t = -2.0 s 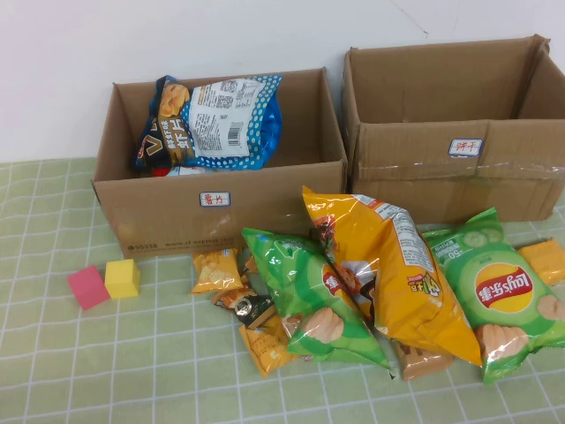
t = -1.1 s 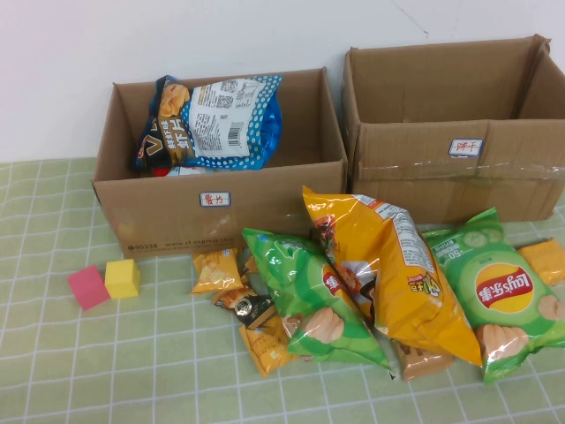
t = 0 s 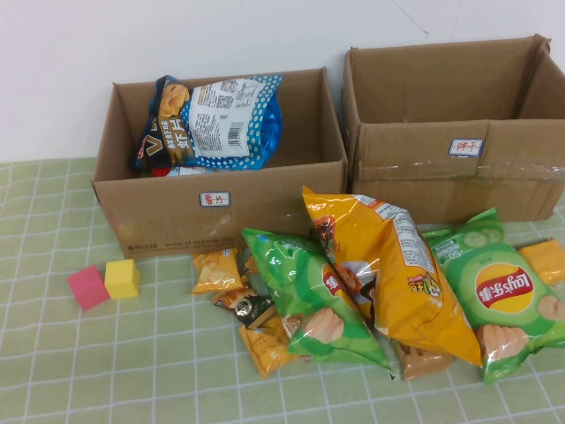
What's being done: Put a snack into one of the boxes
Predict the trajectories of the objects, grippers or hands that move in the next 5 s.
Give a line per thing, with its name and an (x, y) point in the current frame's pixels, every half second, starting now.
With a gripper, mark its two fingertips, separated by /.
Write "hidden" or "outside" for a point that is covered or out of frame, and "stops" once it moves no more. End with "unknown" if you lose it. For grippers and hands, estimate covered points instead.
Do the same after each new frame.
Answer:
large orange chip bag: (394, 274) (394, 274) (394, 274) (394, 274) (394, 274) (394, 275) (393, 262) (371, 146) (324, 34) (292, 69) (260, 105)
blue shrimp chip bag: (210, 123) (210, 123) (210, 123) (210, 123) (210, 123) (210, 123) (210, 123) (210, 123) (214, 125) (222, 132) (231, 139)
right gripper: outside outside outside outside (459, 233)/(468, 290) (390, 233)/(404, 271) (366, 229)/(391, 250) (368, 194)/(395, 217) outside outside outside

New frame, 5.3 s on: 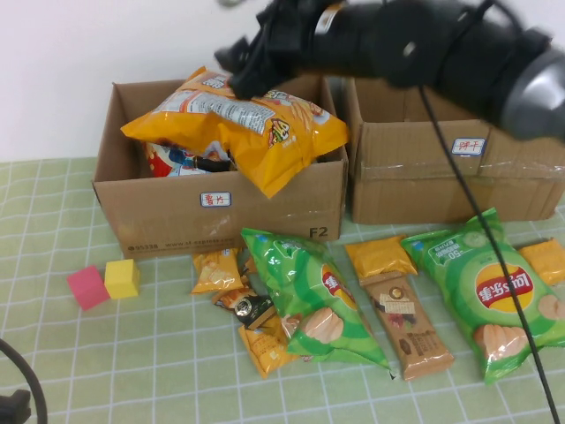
large orange chip bag: (240, 126) (231, 124) (224, 119) (224, 119) (224, 119) (237, 119) (246, 121) stops
small orange snack packet: (269, 345) (269, 345) (269, 345) (269, 345) (269, 345) (269, 345) (269, 345) (269, 345) (269, 346) (270, 347) (284, 326)
green Lay's chip bag: (312, 300) (312, 300) (312, 300) (312, 300) (312, 300) (312, 300) (312, 300) (312, 300) (318, 301) (332, 303) (330, 304)
blue shrimp chip bag: (237, 143) (237, 143) (243, 145) (243, 145) (243, 145) (245, 147) stops
right gripper: (218, 57)/(238, 94) (258, 200)/(267, 210) (249, 173)/(259, 185) outside outside outside outside outside outside outside outside
left gripper: outside outside outside outside (122, 205)/(117, 247) (257, 152)/(251, 167) (293, 151)/(287, 162) (289, 260)/(280, 273) (299, 354)/(288, 373) (301, 337)/(291, 370) (303, 317)/(298, 356)

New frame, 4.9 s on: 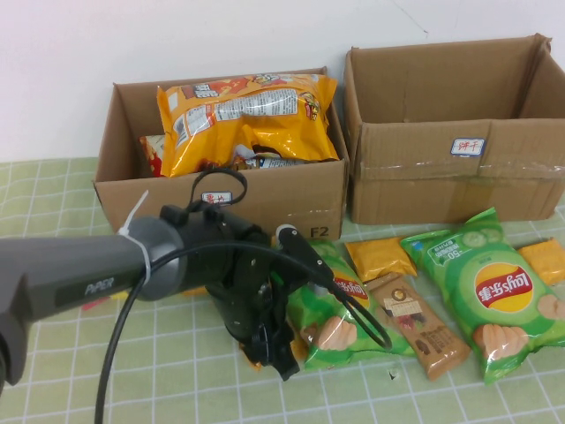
small orange snack packet: (272, 344) (330, 254) (402, 104) (426, 35) hidden hidden hidden hidden hidden hidden hidden
left gripper: (293, 337)/(289, 376) (340, 235)/(336, 273) (402, 106)/(403, 143) (424, 56)/(435, 95) (410, 42)/(423, 87) (393, 9)/(403, 62) (269, 45)/(296, 123) (172, 96)/(206, 192) (117, 171)/(143, 274) (72, 231)/(93, 340) outside

